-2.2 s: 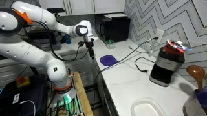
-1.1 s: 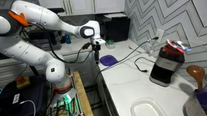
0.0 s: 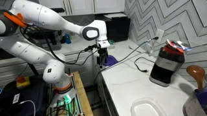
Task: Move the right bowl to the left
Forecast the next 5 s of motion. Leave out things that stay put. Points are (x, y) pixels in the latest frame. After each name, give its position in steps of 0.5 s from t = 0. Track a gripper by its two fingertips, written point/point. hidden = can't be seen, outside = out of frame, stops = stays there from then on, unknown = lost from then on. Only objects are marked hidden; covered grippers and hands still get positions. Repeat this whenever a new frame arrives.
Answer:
clear plastic bowl: (148, 112) (148, 112) (148, 112) (148, 112) (148, 112) (148, 112) (148, 112) (142, 99) (136, 87) (134, 74) (131, 52)
gripper: (101, 68)/(106, 64) (106, 75)/(113, 70) (109, 76)/(115, 70) (120, 95)/(121, 84) (136, 105)/(131, 92) (143, 106)/(139, 94) (143, 103)/(142, 98) (137, 95)/(137, 94) (131, 70)/(130, 70) (130, 69)/(130, 69) (125, 45)/(124, 45)

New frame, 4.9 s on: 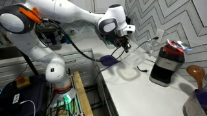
clear plastic bowl: (133, 58) (124, 35) (121, 35) (117, 42) (116, 48) (116, 47) (117, 45) (117, 46) (117, 47) (117, 49) (117, 50)
gripper: (127, 52)/(126, 52) (118, 32)/(117, 32) (117, 31)/(116, 31) (111, 40)/(110, 40) (111, 45)/(110, 45) (110, 45)/(109, 45) (111, 45)/(110, 45) (111, 46)/(110, 46) (111, 48)/(111, 48) (113, 50)/(112, 50) (112, 51)/(112, 51)

